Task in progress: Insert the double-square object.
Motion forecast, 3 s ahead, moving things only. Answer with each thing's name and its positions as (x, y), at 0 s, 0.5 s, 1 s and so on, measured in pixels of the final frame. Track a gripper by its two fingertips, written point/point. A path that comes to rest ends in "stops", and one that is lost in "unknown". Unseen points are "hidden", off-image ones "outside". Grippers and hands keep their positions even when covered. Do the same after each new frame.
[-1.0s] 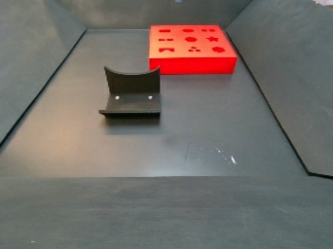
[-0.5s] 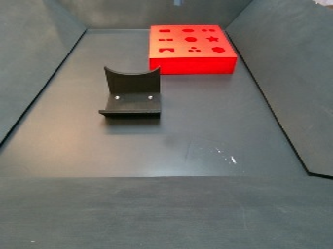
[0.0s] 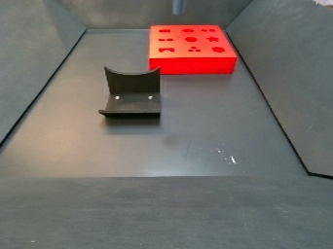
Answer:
blue-gray double-square peg: (179, 4) (175, 7) (170, 8) (169, 10) (165, 13) (166, 16) (168, 24)
robot gripper: outside outside outside outside outside (168, 3)/(168, 1) (168, 12)/(168, 9)

